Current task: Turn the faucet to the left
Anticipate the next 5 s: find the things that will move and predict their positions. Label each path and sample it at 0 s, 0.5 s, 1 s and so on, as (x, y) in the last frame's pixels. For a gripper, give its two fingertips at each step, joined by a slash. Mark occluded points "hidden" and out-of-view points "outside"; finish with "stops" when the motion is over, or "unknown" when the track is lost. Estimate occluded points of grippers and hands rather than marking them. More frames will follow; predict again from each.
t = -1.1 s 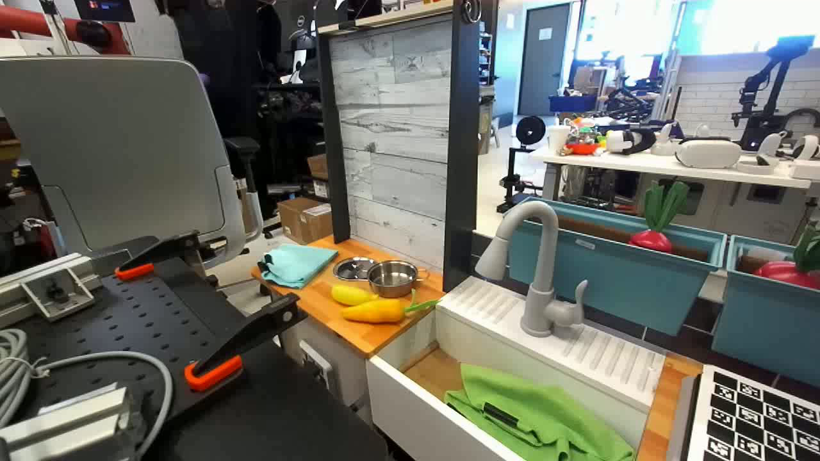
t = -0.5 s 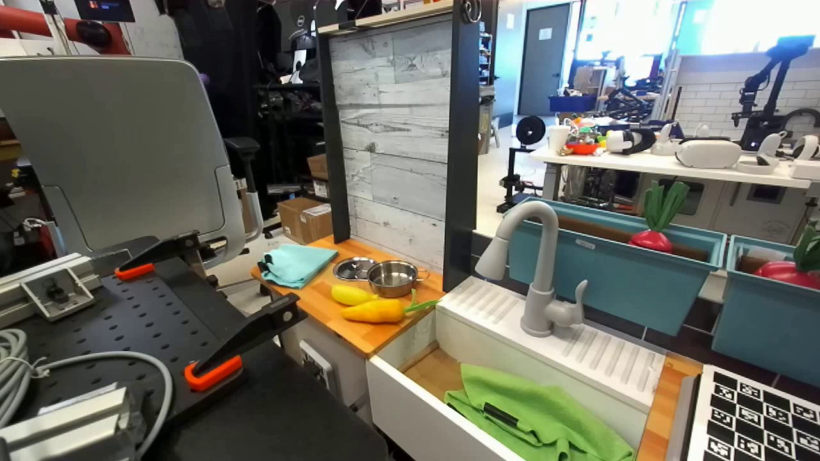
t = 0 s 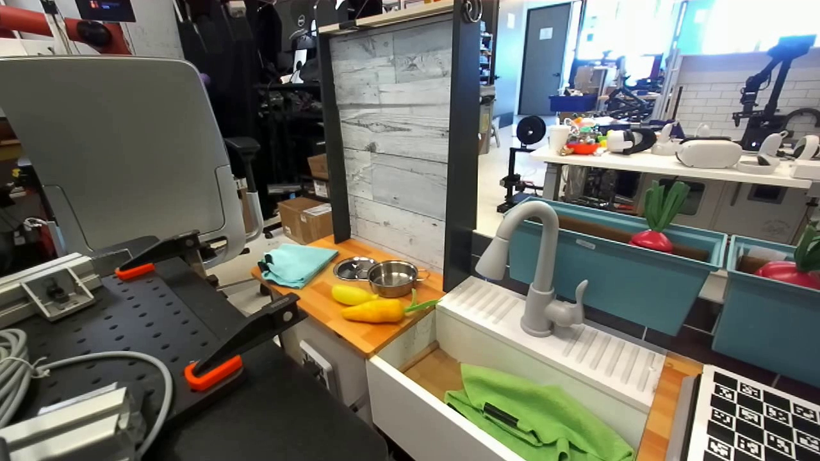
gripper: (245, 40)/(220, 53) (320, 83)/(294, 86) (406, 140)/(379, 132) (468, 202)/(437, 182) (509, 240)/(474, 214) (511, 253)/(493, 239) (507, 253)/(498, 246) (504, 251)/(495, 244) (489, 235)/(469, 214) (479, 224)/(457, 196) (479, 222)/(457, 194)

